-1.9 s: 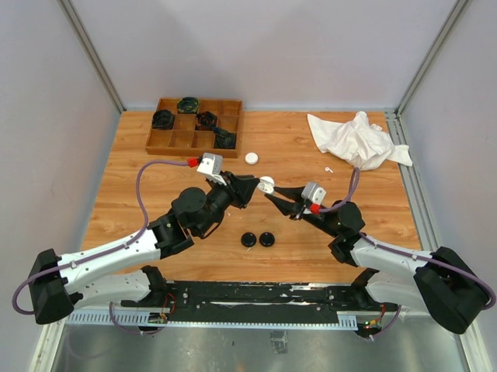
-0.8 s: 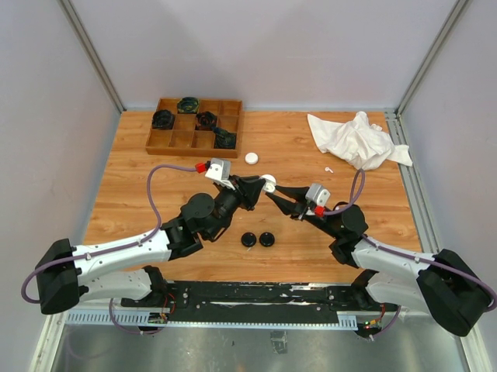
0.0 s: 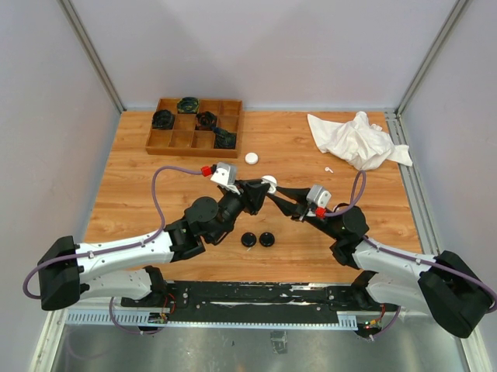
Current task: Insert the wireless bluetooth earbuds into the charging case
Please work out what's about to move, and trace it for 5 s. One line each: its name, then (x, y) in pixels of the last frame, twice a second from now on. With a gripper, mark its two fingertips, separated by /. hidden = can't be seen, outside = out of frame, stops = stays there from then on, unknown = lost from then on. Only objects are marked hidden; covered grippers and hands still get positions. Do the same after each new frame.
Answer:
white round charging case: (269, 184) (272, 184) (274, 189) (274, 194) stops
white earbud: hidden (269, 185) (269, 190) (270, 194) stops
robot's left gripper: (263, 181)/(270, 183) (253, 180)/(269, 184) (225, 190)/(244, 189) (197, 211)/(214, 204) (195, 217)/(208, 211) (203, 211)/(210, 208) (209, 209)/(213, 207) (210, 209)/(217, 208) (212, 209)/(219, 209) stops
robot's right gripper: (267, 192)/(271, 186) (271, 192)/(274, 186) (273, 197)/(277, 191) (274, 201)/(278, 196) stops

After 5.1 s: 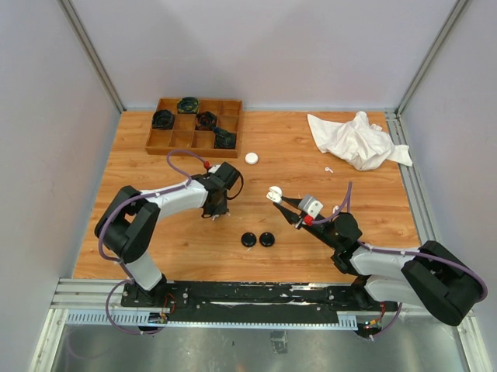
white round charging case: (274, 195) (272, 196) (265, 194) (262, 190) (262, 190) (262, 188) (262, 187) (262, 187) (262, 189) (259, 198) (257, 205)
white earbud: (270, 196) (268, 198) (261, 195) (259, 192) hidden hidden hidden hidden hidden hidden hidden
robot's left gripper: (215, 212)/(219, 212) (225, 197)/(229, 197) (240, 185)/(244, 184) (253, 183)/(257, 183) (257, 182)/(261, 182) (259, 182)/(263, 182) (260, 183)/(264, 183) (255, 183)/(268, 186) (246, 180)/(264, 187) (252, 188)/(263, 199) (259, 199)/(266, 209)
robot's right gripper: (274, 201)/(277, 196) (272, 203)/(275, 198) (265, 201)/(268, 196) (260, 197)/(263, 192) (259, 197)/(263, 192) (259, 195)/(263, 190) (260, 194)/(263, 189) (259, 195)/(263, 190) (262, 196)/(265, 191) (257, 210)/(258, 204) (257, 215)/(258, 208)

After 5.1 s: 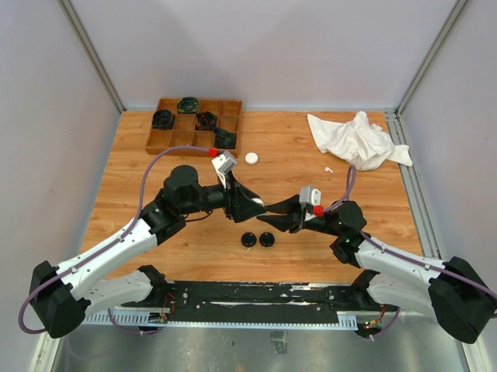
white round charging case: (257, 205) (262, 208) (271, 203) (268, 214) (261, 220) (252, 223) stops
robot's left gripper: (260, 200)/(266, 210) (257, 201)/(264, 211) (219, 188)/(242, 192) (199, 204)/(224, 201) (201, 205)/(226, 201) (204, 207)/(229, 203) (211, 198)/(236, 194) (233, 163)/(258, 165) (242, 146)/(261, 153) (245, 149)/(259, 156) (245, 156)/(257, 162)
robot's right gripper: (258, 214)/(259, 208) (261, 212)/(262, 206) (275, 208)/(279, 204) (272, 218)/(275, 215) (254, 219)/(258, 217) (248, 226)/(256, 222) (257, 215)/(275, 203) (280, 204)/(304, 193) (288, 208)/(312, 198) stops

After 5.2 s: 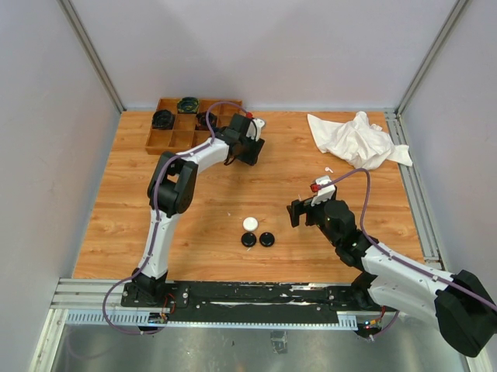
white round charging case: hidden hidden hidden (245, 193) (242, 194) (243, 198) (242, 198) (242, 198) (250, 205) (261, 215) (260, 217)
robot's left gripper: (245, 156)/(256, 162) (240, 169)/(251, 173) (238, 186)/(250, 190) (236, 191)/(249, 196) (237, 190)/(249, 199) (241, 193)/(251, 204) (239, 192)/(250, 204) (238, 192)/(249, 204) (242, 199)/(253, 217) (254, 209)/(258, 227) (260, 218)/(261, 231)
robot's right gripper: (288, 205)/(313, 195) (288, 205)/(313, 196) (282, 203)/(306, 192) (280, 199)/(304, 187) (266, 197)/(287, 185) (250, 196)/(265, 186) (242, 198)/(251, 191) (242, 199)/(244, 197) (254, 204)/(257, 200) (263, 216)/(264, 211) (263, 219)/(263, 214)

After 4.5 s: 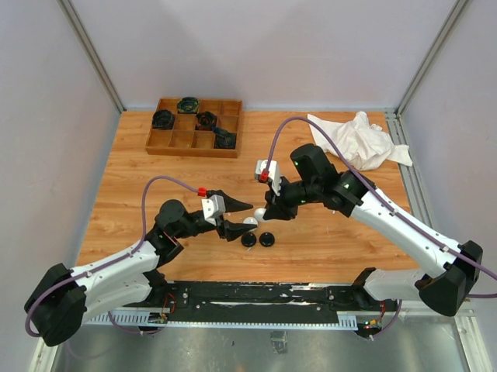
white round charging case: (261, 215) (260, 217) (259, 218) (259, 218) (255, 215) (249, 211) (242, 208) (236, 206) stops
robot's left gripper: (253, 208)/(257, 226) (260, 218)/(261, 231) (262, 218)/(262, 230) (262, 220)/(262, 226) (258, 218)/(258, 225) (254, 218)/(256, 224) (242, 211)/(245, 217) (236, 210)/(239, 215) stops
robot's right gripper: (263, 216)/(264, 212) (263, 219)/(263, 214) (263, 219)/(263, 214) (263, 220)/(262, 215) (262, 214)/(262, 204) (262, 207)/(265, 191) (294, 194)/(312, 183) (328, 201)/(346, 201) (332, 211)/(341, 211) (332, 208)/(340, 209) (330, 208)/(334, 209)

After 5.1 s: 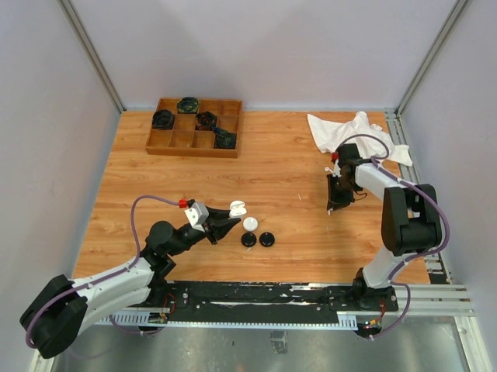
white round charging case: (238, 208) (238, 205) (237, 202) (239, 203) (239, 204) (239, 204) (238, 204) (238, 204) (238, 203) (240, 201) (238, 198)
white earbud: (329, 211) (304, 197) (279, 189) (258, 194) (244, 200) (240, 203) (238, 204) (238, 205) (239, 205) stops
robot's left gripper: (237, 213)/(240, 218) (237, 209)/(240, 214) (237, 205)/(240, 211) (240, 205)/(243, 211) (242, 207)/(244, 213) (242, 207)/(245, 213) (242, 207)/(244, 213) (241, 207)/(244, 213) (241, 207)/(244, 214) (241, 204)/(244, 210) (239, 200)/(242, 206)
robot's right gripper: (328, 208)/(333, 209) (302, 192)/(306, 191) (277, 183)/(280, 181) (256, 194)/(258, 190) (243, 201)/(245, 196) (238, 204)/(239, 199) (238, 206)/(239, 201) (238, 207)/(239, 202) (238, 214)/(240, 202) (244, 202)/(253, 183) (243, 208)/(253, 200)

